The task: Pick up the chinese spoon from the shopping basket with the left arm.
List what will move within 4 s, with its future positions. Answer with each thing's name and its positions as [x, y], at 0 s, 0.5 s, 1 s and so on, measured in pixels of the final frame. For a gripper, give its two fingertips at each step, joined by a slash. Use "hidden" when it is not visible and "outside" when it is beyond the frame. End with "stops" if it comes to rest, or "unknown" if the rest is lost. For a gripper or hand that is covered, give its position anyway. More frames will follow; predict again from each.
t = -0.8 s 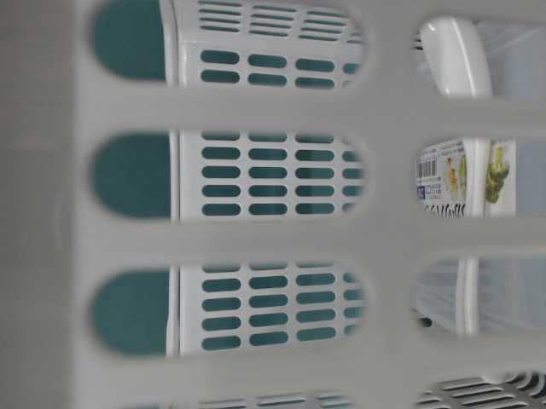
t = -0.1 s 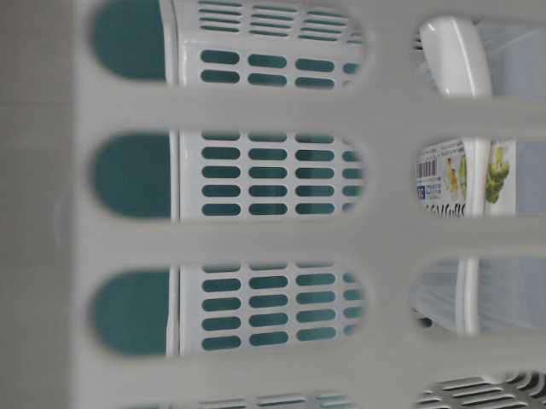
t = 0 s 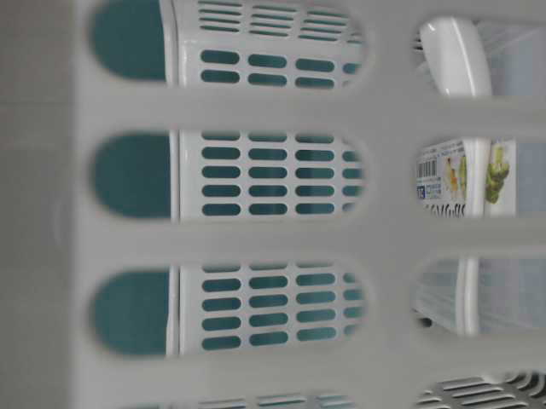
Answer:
white chinese spoon: [462, 153] [462, 153] [454, 153] [446, 152] [439, 151] hidden hidden hidden hidden
black robot gripper: outside [180, 298]/[169, 276] [275, 262]/[264, 245] [370, 226]/[360, 213] [465, 190]/[455, 181] outside outside outside outside

